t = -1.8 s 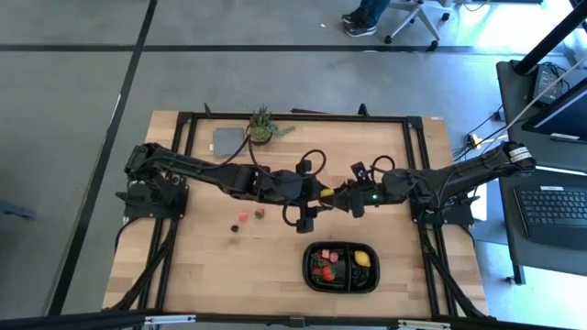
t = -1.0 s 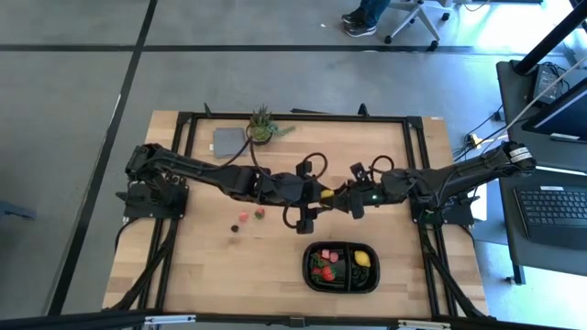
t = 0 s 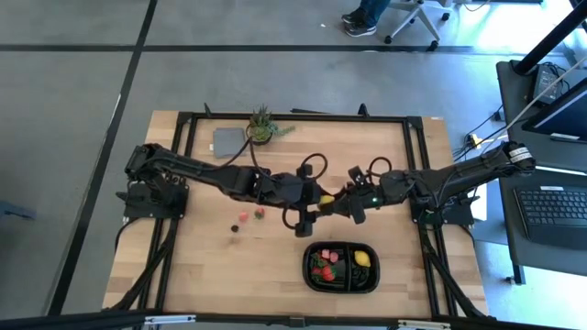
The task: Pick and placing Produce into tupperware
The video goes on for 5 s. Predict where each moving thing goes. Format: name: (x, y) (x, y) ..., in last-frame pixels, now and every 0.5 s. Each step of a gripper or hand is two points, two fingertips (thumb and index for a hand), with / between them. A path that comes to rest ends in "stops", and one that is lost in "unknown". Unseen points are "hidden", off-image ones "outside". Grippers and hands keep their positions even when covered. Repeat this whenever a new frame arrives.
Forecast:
yellow lemon: (327, 200) (330, 212) (348, 235) (359, 252) (358, 256) stops
yellow lemon: (362, 258) (362, 258) (362, 258) hidden hidden (364, 273) stops
robot's left gripper: (330, 198)/(331, 213) (328, 213)/(327, 227) (327, 215)/(325, 230) (326, 214)/(325, 228) (326, 213)/(325, 228) (325, 214)/(324, 228) (283, 191)/(287, 205) (238, 190)/(244, 200) (237, 210)/(241, 222) (239, 212)/(246, 221) (239, 212)/(246, 220)
robot's right gripper: (321, 205)/(321, 201) (324, 216)/(324, 211) (341, 241)/(344, 235) (361, 260)/(365, 251) (360, 271)/(365, 259) (360, 273)/(367, 260) (346, 265)/(350, 251) (339, 229)/(344, 214) (336, 220)/(342, 206) stops

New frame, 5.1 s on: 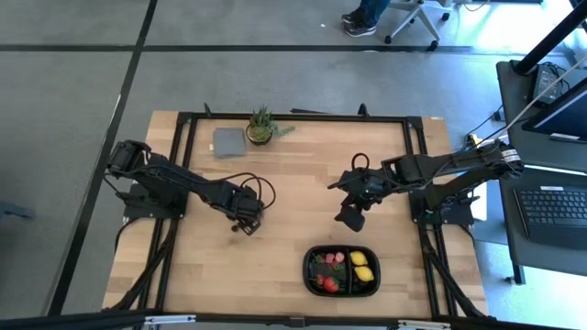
robot's left gripper: (240, 212)/(248, 220) (241, 214)/(246, 219) (241, 217)/(243, 219) (282, 225)/(283, 227) (318, 253)/(318, 257) (319, 262)/(318, 267) (315, 247)/(314, 262) (266, 204)/(272, 221) (254, 199)/(266, 212) (254, 207)/(265, 220) (255, 211)/(265, 222)

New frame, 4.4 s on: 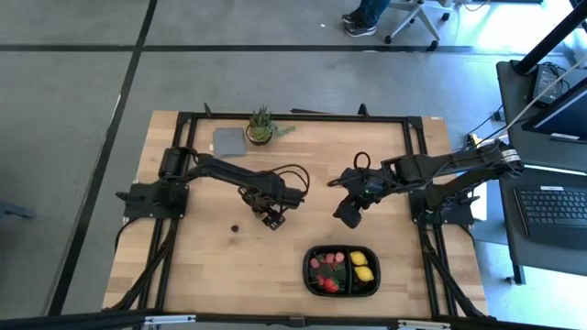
red strawberry with green leaves: hidden hidden hidden hidden hidden hidden (319, 247) (322, 267) stops
robot's left gripper: (253, 206)/(264, 218) (255, 208)/(265, 220) (255, 213)/(263, 221) (256, 214)/(261, 219) (270, 224)/(273, 229) (306, 243)/(306, 249) (318, 247)/(319, 254) (319, 258)/(319, 267) (307, 246)/(308, 256) (257, 208)/(258, 220) (246, 213)/(246, 224)

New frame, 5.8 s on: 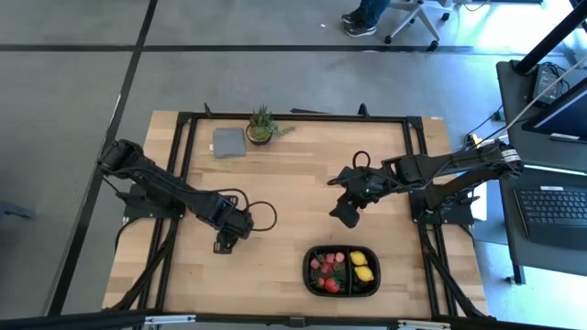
robot's left gripper: (235, 225)/(234, 234) (235, 225)/(234, 234) (235, 225)/(234, 234) (237, 223)/(236, 232) (236, 224)/(235, 233) (238, 225)/(237, 234) (236, 228)/(235, 233) (257, 246)/(256, 251) (316, 236)/(315, 242) (337, 246)/(337, 252) (364, 260)/(364, 266)
robot's right gripper: (330, 215)/(338, 202) (330, 215)/(338, 202) (330, 215)/(338, 202) (330, 215)/(338, 202) (330, 214)/(338, 201) (330, 214)/(337, 201) (330, 214)/(337, 201) (346, 224)/(357, 214) (363, 224)/(375, 212) (363, 221)/(370, 203) (378, 214)/(383, 196)

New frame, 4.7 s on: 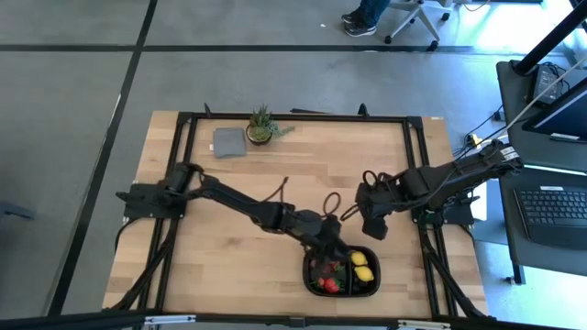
robot's left gripper: (351, 254)/(350, 259) (364, 263)/(364, 268) (363, 262)/(363, 270) (346, 255)/(346, 262) (311, 191)/(313, 200) (277, 125)/(279, 134) (237, 120)/(240, 129) (222, 131)/(225, 137) (221, 138)/(224, 144) stops
robot's right gripper: (364, 219)/(369, 201) (378, 214)/(383, 196) (378, 214)/(383, 196) (378, 214)/(384, 196) (379, 200)/(387, 184) (373, 142)/(386, 126) (392, 125)/(409, 112) (399, 132)/(413, 122) (401, 138)/(413, 128) (395, 141)/(406, 132) (388, 142)/(398, 134)

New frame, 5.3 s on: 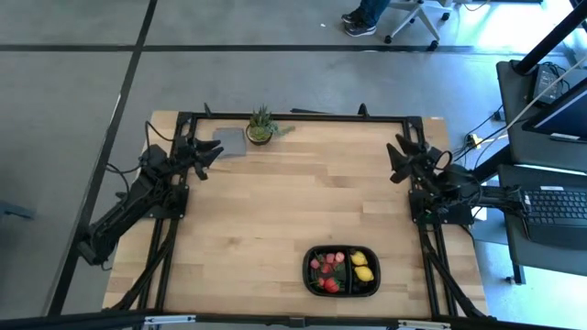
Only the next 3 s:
human hand: outside outside outside outside outside (566, 309)/(554, 308) (552, 260)/(545, 263)
robot's right gripper: (388, 144)/(397, 135) (389, 146)/(397, 135) (374, 160)/(383, 147) stops

